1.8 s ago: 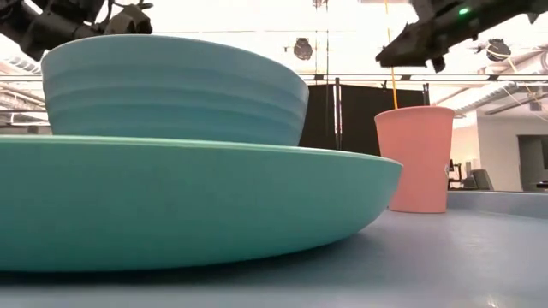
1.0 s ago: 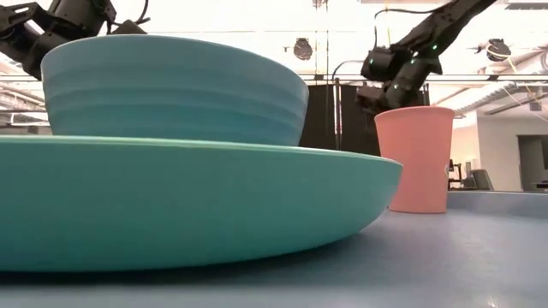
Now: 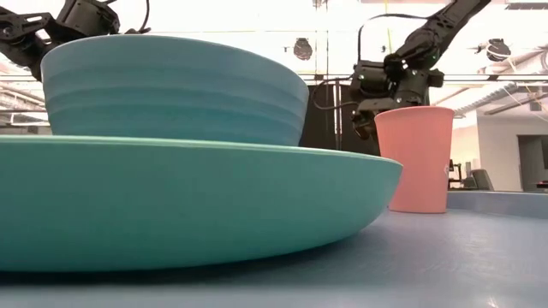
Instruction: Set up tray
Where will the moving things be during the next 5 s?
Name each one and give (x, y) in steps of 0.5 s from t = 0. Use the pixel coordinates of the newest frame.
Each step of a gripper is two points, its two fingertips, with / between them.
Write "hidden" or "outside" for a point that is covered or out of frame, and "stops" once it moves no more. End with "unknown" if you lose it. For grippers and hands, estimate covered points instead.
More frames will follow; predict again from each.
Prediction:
yellow cloth napkin: hidden hidden hidden hidden hidden (322, 169) (325, 118) (366, 89) (447, 59) (533, 62) hidden
robot's right gripper: (376, 173)/(384, 181) (378, 186)/(386, 195) (363, 176)/(371, 188) (365, 190)/(374, 201) (365, 195)/(369, 201) (324, 148)/(324, 149) (310, 49)/(310, 49) outside outside outside outside

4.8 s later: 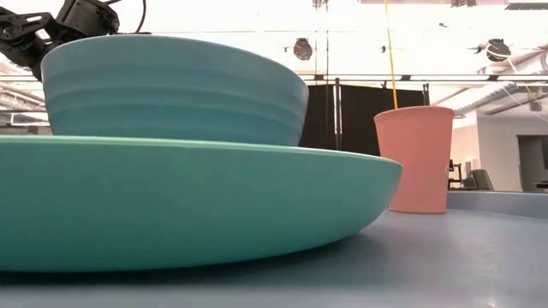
yellow cloth napkin: hidden hidden hidden (486, 185) (487, 213) (484, 218) (483, 219) stops
robot's right gripper: outside (400, 21)/(400, 21) (457, 54)/(457, 55) outside outside outside outside outside (492, 215)/(492, 215) (462, 198)/(462, 198) outside

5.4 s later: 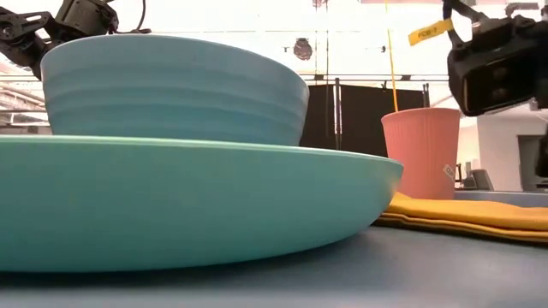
yellow cloth napkin: (478, 218) (478, 218) (476, 218) (471, 221) (467, 224) (467, 224) (466, 224) (466, 220) stops
pink cup: (421, 159) (421, 159) (430, 158) (440, 157) (433, 158) (428, 159) (423, 160) (433, 156) (439, 157) (442, 163) (445, 169)
light blue ribbed bowl: (176, 120) (176, 120) (178, 122) (179, 126) (174, 127) (174, 127) (175, 127) (182, 131) stops
blue-grey tray: (283, 253) (283, 253) (284, 253) (284, 251) (279, 250) (279, 249) (279, 249) (282, 242) stops
robot's right gripper: outside outside outside outside outside (520, 179)/(520, 179) (419, 175)/(419, 175) (431, 222)/(431, 222) (470, 228)/(470, 228) (522, 232)/(522, 232) (401, 154)/(401, 154)

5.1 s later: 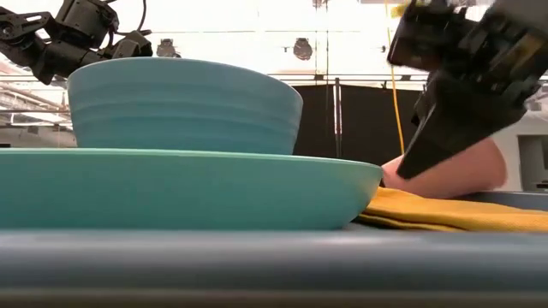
yellow cloth napkin: (464, 216) (464, 216) (466, 214) (467, 212) (467, 211) (467, 211) (467, 211) (467, 211) (475, 218) (478, 219) (479, 220)
pink cup: (445, 170) (381, 173) hidden hidden hidden hidden hidden hidden (332, 169) (332, 132) (344, 119)
light blue ribbed bowl: (185, 132) (185, 132) (185, 132) (185, 132) (185, 132) (185, 132) (185, 132) (185, 132) (177, 126) stops
blue-grey tray: (283, 240) (283, 240) (283, 240) (283, 240) (283, 240) (283, 240) (283, 240) (283, 240) (280, 250) stops
robot's right gripper: (402, 168)/(402, 168) (409, 212)/(409, 212) (440, 222)/(440, 222) (421, 183)/(421, 183) (324, 90)/(327, 97) (321, 131)/(323, 135) (309, 135)/(310, 144) (314, 156)/(316, 165) (329, 150)/(329, 156) (324, 135)/(324, 135) (355, 76)/(355, 76)

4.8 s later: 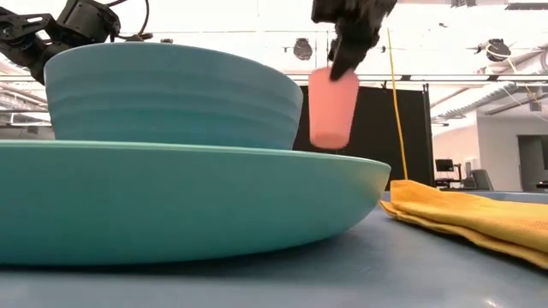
pink cup: (332, 108) (368, 141) (395, 147) (401, 148) (404, 148) (402, 148) (406, 150) (413, 151) (418, 148) (432, 146) (424, 147)
robot's right gripper: (336, 78)/(336, 78) (377, 108)/(377, 108) (401, 116)/(401, 116) (408, 134)/(408, 134) (432, 147)/(432, 147) (415, 131)/(415, 131) (420, 126)/(415, 132) (423, 131)/(422, 132) (412, 114)/(412, 115) (449, 129)/(449, 129) (443, 128)/(443, 129)

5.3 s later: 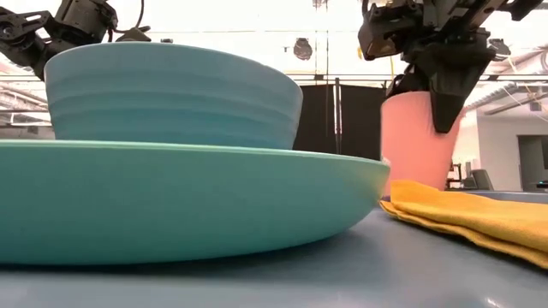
pink cup: (420, 147) (407, 150) stops
robot's left gripper: (189, 91)/(190, 88) (189, 91)/(190, 88) (189, 91)/(190, 88) (189, 91)/(190, 88) (190, 90)/(190, 87) (189, 91)/(189, 87) (174, 115)/(173, 110) (70, 62)/(65, 53) outside outside outside
robot's right gripper: (442, 127)/(439, 129) (431, 124)/(424, 131) (426, 120)/(417, 130) (414, 103)/(404, 120) (367, 7)/(361, 31) (398, 21)/(393, 37) (408, 58)/(404, 70) (407, 63)/(403, 74) stops

